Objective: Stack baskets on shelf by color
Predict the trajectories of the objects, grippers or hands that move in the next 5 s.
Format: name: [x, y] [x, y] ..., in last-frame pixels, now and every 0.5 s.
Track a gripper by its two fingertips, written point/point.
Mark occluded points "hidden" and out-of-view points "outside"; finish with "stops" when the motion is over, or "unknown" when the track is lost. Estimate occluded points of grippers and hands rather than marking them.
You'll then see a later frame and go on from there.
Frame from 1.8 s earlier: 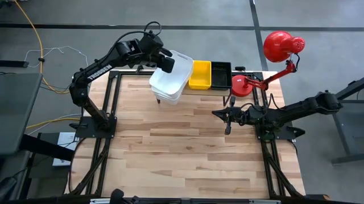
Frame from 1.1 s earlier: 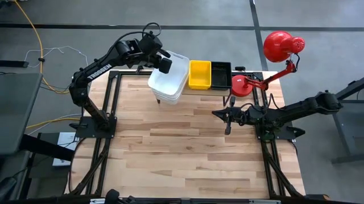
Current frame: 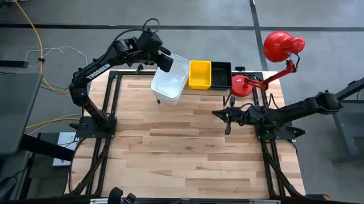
robot's left gripper: [161, 57]/[165, 60] [150, 47]/[155, 51] [151, 85]/[153, 91] [144, 101]/[144, 107] [144, 104]/[144, 111] stops
robot's right gripper: [211, 112]/[211, 112] [212, 112]/[212, 112] [214, 111]/[214, 111] [191, 87]/[191, 87] [180, 74]/[188, 71] [182, 71]/[190, 69] [183, 67]/[190, 66] [185, 61]/[185, 61] [179, 57]/[180, 57] [181, 70]/[187, 68] [183, 69]/[189, 67]

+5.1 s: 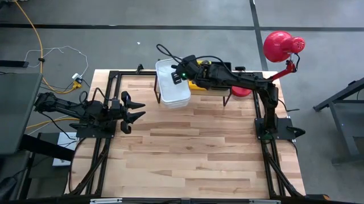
white plastic basket: [173, 81] [174, 80] [173, 76] [177, 74] [180, 76] [179, 79] stops
robot's left gripper: [145, 105]/[146, 112] [145, 105]/[146, 112] [145, 106]/[146, 112] [145, 106]/[146, 112] [145, 106]/[146, 112] [145, 106]/[146, 112] [145, 101]/[146, 107] [162, 105]/[164, 110] [178, 121]/[178, 121] [184, 117]/[184, 117] [179, 111]/[179, 111]
robot's right gripper: [183, 68]/[187, 67] [184, 65]/[184, 65] [181, 56]/[181, 56] [189, 62]/[189, 62] [189, 62]/[189, 62] [186, 66]/[186, 66] stops

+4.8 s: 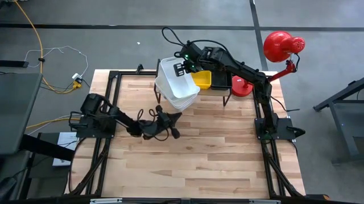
white plastic basket: [179, 78] [175, 78] [171, 77] [168, 78] [166, 76] [165, 74] stops
stack of white plastic baskets: [176, 87] [173, 84] [170, 81] [168, 81] [167, 80] stops
robot's left gripper: [182, 113]/[182, 113] [172, 106]/[172, 106] [167, 103]/[167, 103] stops
robot's right gripper: [186, 67]/[186, 67] [185, 67]/[185, 67] [183, 71]/[183, 71] [180, 70]/[180, 70] [173, 68]/[177, 66] [171, 68]/[177, 63] [173, 100]/[173, 90] [173, 96]/[173, 88] [173, 93]/[173, 89] [172, 92]/[172, 91] [171, 88]/[171, 88]

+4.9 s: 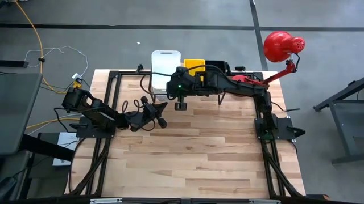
robot's left gripper: [167, 103]/[167, 103] [167, 102]/[167, 102] [167, 102]/[167, 102] [167, 102]/[167, 102] [160, 103]/[160, 103] [163, 115]/[163, 115] [163, 113]/[163, 113] [169, 107]/[169, 107] [168, 97]/[168, 97] [168, 94]/[168, 94] [167, 103]/[167, 103]
robot's right gripper: [172, 90]/[172, 90] [170, 91]/[170, 91] [170, 89]/[170, 88] [173, 91]/[174, 83] [183, 101]/[184, 94] [192, 106]/[192, 99] [211, 116]/[213, 110] [206, 120]/[207, 114] stops

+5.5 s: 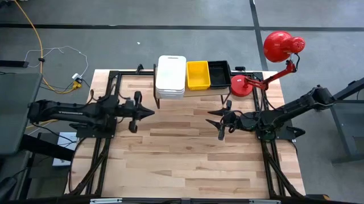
robot's left gripper: [155, 112]/[155, 112] [144, 115]/[144, 115] [142, 118]/[142, 118] [140, 119]/[140, 119] [142, 120]/[142, 120] [142, 122]/[142, 122] stops
robot's right gripper: [206, 119]/[207, 113] [206, 119]/[207, 113] [206, 119]/[207, 113] [206, 120]/[207, 114] [219, 116]/[219, 115] [219, 110]/[219, 110] [223, 113]/[223, 113] [227, 116]/[227, 116] stops

